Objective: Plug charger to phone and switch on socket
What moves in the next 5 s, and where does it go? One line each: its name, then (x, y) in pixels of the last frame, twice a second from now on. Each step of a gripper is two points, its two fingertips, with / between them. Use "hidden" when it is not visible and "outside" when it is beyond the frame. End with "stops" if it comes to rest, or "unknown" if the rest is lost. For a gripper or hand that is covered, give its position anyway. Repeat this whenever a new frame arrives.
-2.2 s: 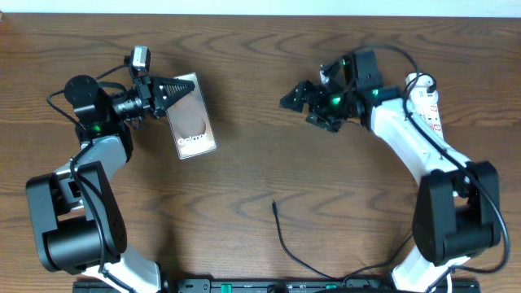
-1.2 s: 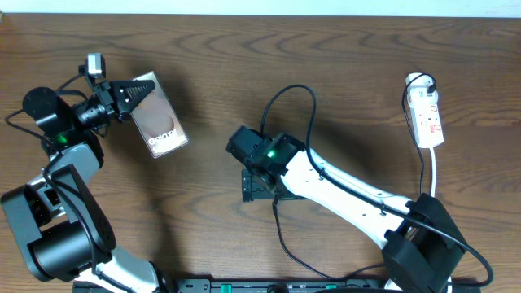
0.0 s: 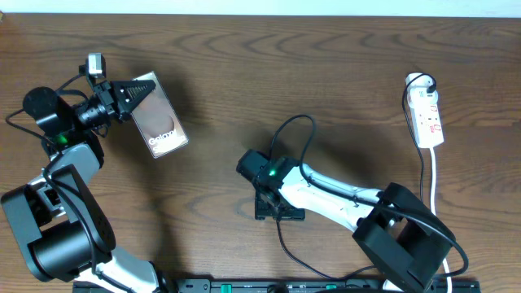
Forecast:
robot's right gripper: (266, 214)/(291, 215) (273, 214)/(283, 214) (276, 214)/(279, 215) (278, 214)/(278, 214) (279, 179)/(279, 179) (272, 178)/(272, 178) (273, 178)/(273, 178) (308, 195)/(308, 195) (296, 193)/(311, 192) (300, 191)/(306, 191) (302, 193)/(304, 193)

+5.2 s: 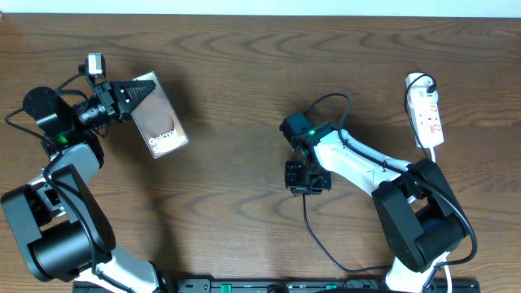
black charger cable: (392, 265) (392, 265) (392, 265) (383, 261) (372, 258) (376, 261) (388, 265) stops
robot's right gripper: (297, 192)/(305, 192) (296, 187)/(304, 188) (302, 189)/(302, 189) (286, 191)/(286, 191) (247, 196)/(247, 196) (263, 200)/(263, 200) (289, 199)/(289, 199) (292, 187)/(307, 188) (296, 188)/(314, 189) stops

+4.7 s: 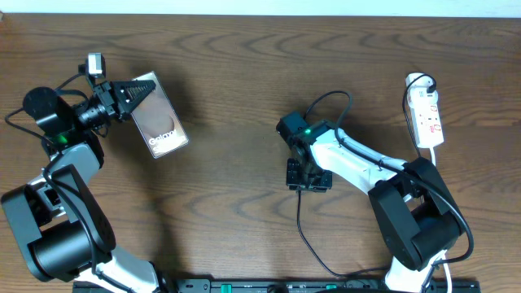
Galaxy smartphone: (159, 115) (159, 115) (159, 115) (159, 115) (159, 115) (159, 115) (173, 116) (180, 116) (186, 114) (194, 107) (197, 104)
black charger cable: (390, 266) (390, 266) (390, 266) (390, 266) (375, 254) (357, 242) (350, 236) (348, 234) (345, 232) (343, 229) (341, 226)
robot's left gripper: (153, 84)/(153, 84) (153, 84)/(153, 84) (153, 84)/(153, 84) (153, 84)/(153, 84) (153, 84)/(153, 84) (153, 84)/(153, 84) (172, 85)/(172, 84) (183, 86)/(183, 85) (183, 85)/(183, 85) (193, 75)/(193, 75) (193, 73)/(193, 73)
robot's right gripper: (298, 189)/(312, 190) (297, 191)/(311, 192) (299, 193)/(305, 194) (301, 194)/(302, 194) (264, 186)/(264, 186) (228, 181)/(228, 181) (221, 173)/(221, 173) (219, 171)/(219, 171) (217, 170)/(217, 170) (215, 167)/(215, 167) (213, 160)/(213, 160)

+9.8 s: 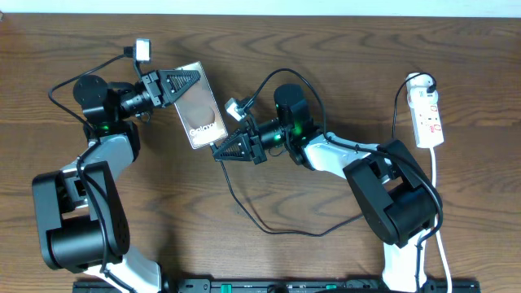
Galaxy smartphone: (199, 105) (198, 101) (197, 100) (197, 100) (198, 106) (191, 108) (153, 122) (152, 137) (161, 152) (167, 152) (173, 151)
black charger cable: (341, 225) (341, 222) (340, 221) (340, 221) (340, 220) (335, 219) (315, 214) (315, 223) (322, 234) stops
robot's left gripper: (197, 75)/(197, 75) (194, 69)/(194, 69) (195, 71)/(195, 71) (194, 70)/(194, 70) (196, 75)/(196, 75) (197, 79)/(197, 79) (128, 90)/(127, 90) (143, 138)/(144, 137) (151, 139)/(151, 138) (147, 145)/(154, 134) (144, 150)/(158, 130)
robot's right gripper: (215, 154)/(215, 154) (213, 148)/(213, 148) (213, 148)/(213, 148) (213, 145)/(213, 145) (211, 138)/(212, 132) (212, 133)/(216, 120) (237, 113)/(241, 105) (238, 118)/(241, 110) stops

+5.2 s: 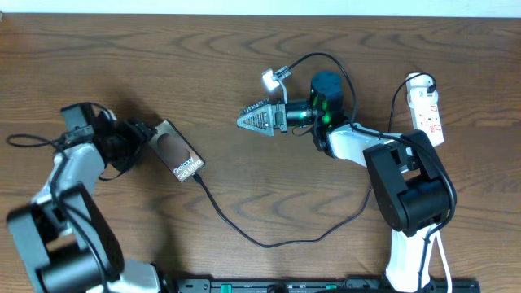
robot's left gripper: (139, 149)/(154, 128) (146, 119)/(171, 106) (162, 119)/(189, 109) (162, 119)/(189, 110) (163, 119)/(189, 110) (164, 122)/(190, 113) (162, 123)/(189, 112) (162, 123)/(189, 114) (163, 125)/(190, 116) stops
robot's right gripper: (238, 122)/(241, 116) (249, 124)/(267, 135) (328, 64)/(365, 74) (462, 70)/(492, 95) (436, 95)/(459, 113) (421, 97)/(444, 109) (413, 95)/(439, 104) (410, 97)/(435, 107) stops

